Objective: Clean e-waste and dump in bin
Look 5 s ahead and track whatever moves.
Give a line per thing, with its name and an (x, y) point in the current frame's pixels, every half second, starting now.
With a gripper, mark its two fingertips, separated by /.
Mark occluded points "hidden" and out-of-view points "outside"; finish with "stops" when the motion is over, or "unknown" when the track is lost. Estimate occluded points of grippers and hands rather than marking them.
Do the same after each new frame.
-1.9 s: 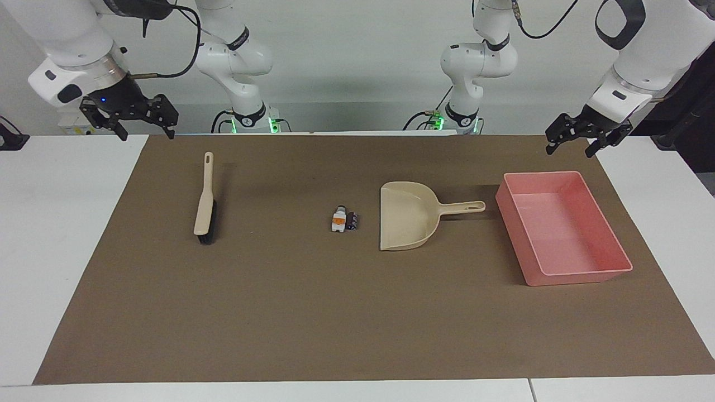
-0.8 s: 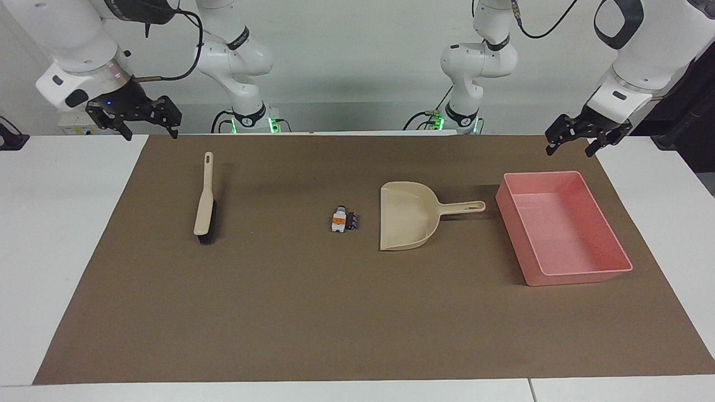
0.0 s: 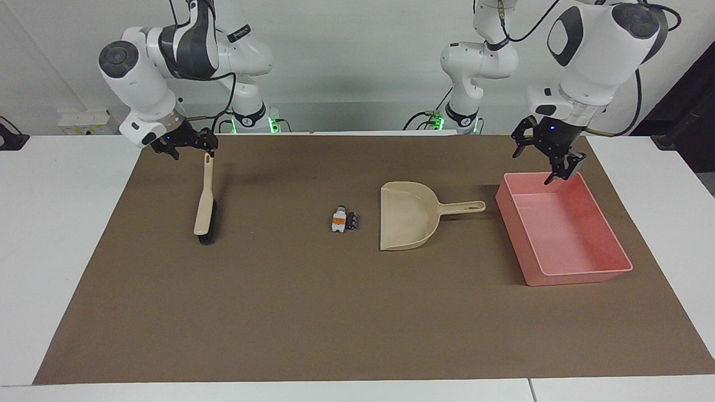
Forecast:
beige hand brush: (206, 202) (206, 202) (206, 202) (206, 202) (206, 200) (230, 197) (269, 193) (295, 195) (303, 204) (312, 208) (322, 208)
robot's left gripper: (519, 158)/(548, 182) (478, 185)/(493, 211) (461, 198)/(471, 224) (447, 201)/(455, 225) (446, 206)/(452, 220) (444, 207)/(447, 216) (448, 204)/(450, 213) (438, 206)/(439, 215) stops
robot's right gripper: (178, 158)/(211, 156) (196, 178)/(224, 176) (197, 178)/(220, 178) (201, 178)/(218, 177) (207, 177)/(214, 176) (220, 167)/(229, 166) (262, 164)/(270, 163) (288, 165)/(296, 164) (296, 176)/(304, 175) (305, 182)/(313, 181) (313, 181)/(321, 180)

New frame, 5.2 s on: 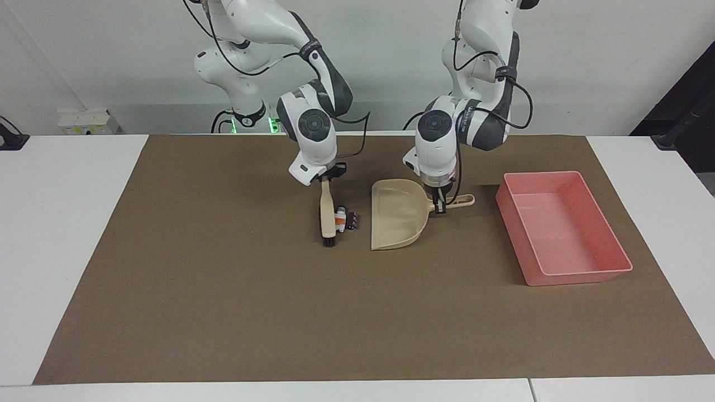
beige hand brush: (326, 208) (340, 209) (354, 209) (368, 205) (375, 203) (368, 201) (320, 197) (243, 201) (205, 206) (197, 207) (198, 207)
beige dustpan: (406, 212) (406, 212) (406, 212) (406, 212) (406, 212) (407, 213) (408, 215) (412, 215) (444, 210) (494, 202) (556, 195)
white and orange electrical part: (340, 220) (353, 220) (366, 219) (379, 216) (387, 216) (388, 216) (388, 218) (393, 220) (423, 213) (472, 206) (536, 201)
small black electronic component: (352, 221) (364, 220) (377, 218) (396, 216) (398, 217) (399, 217) (398, 219) (403, 221) (434, 214) (484, 207) (556, 199)
robot's left gripper: (439, 204)/(440, 213) (439, 204)/(440, 213) (439, 204)/(440, 213) (439, 204)/(440, 213) (439, 204)/(440, 213) (440, 205)/(441, 215) (440, 209)/(442, 218) (446, 210)/(448, 219) (482, 202)/(484, 212) (527, 194)/(531, 204) (603, 183)/(610, 193)
robot's right gripper: (322, 181)/(329, 180) (336, 182)/(344, 181) (353, 181)/(360, 180) (366, 178)/(373, 178) (375, 176)/(383, 176) (369, 174)/(377, 173) (316, 166)/(325, 166) (244, 168)/(252, 168) (193, 177)/(201, 177) (197, 178)/(205, 177) (199, 180)/(207, 180)

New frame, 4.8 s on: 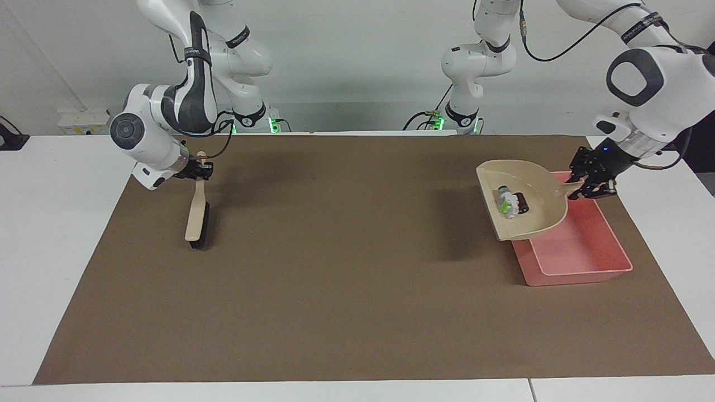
beige dustpan: (528, 198) (589, 192) (595, 193) (597, 187) (573, 183) (482, 198) (436, 211) (433, 217) stops
white and orange electrical part: (508, 202) (569, 199) (569, 201) (548, 222) (534, 238) stops
small black electronic component: (521, 202) (599, 196) (584, 196) (548, 210) (522, 219) hidden (522, 219) hidden hidden (521, 218) (520, 218)
robot's left gripper: (568, 188)/(573, 198) (634, 175)/(641, 185) (643, 177)/(647, 188) (654, 172)/(659, 183) (626, 166)/(630, 177) (518, 190)/(519, 200) (469, 205)/(471, 214) (464, 214)/(465, 223) (464, 214)/(466, 223) (467, 193)/(478, 218) (505, 179)/(533, 199)
robot's right gripper: (198, 178)/(206, 178) (200, 181)/(207, 180) (199, 180)/(208, 180) (183, 179)/(213, 178) (162, 174)/(197, 173) (130, 142)/(172, 141) stops

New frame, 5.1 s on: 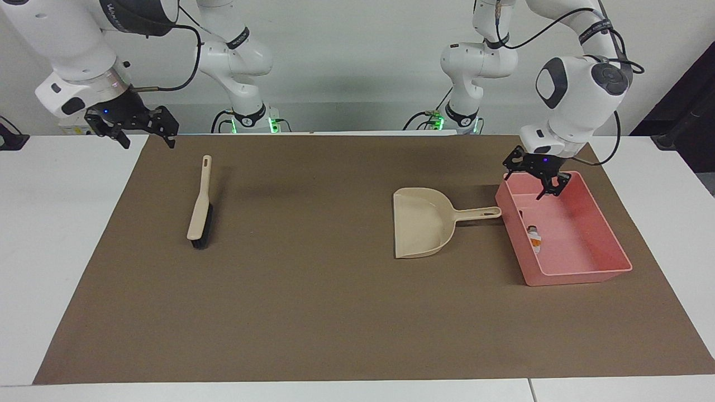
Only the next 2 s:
robot's left gripper: (509, 179)/(539, 197) (539, 168)/(575, 176) (565, 142)/(603, 146) stops

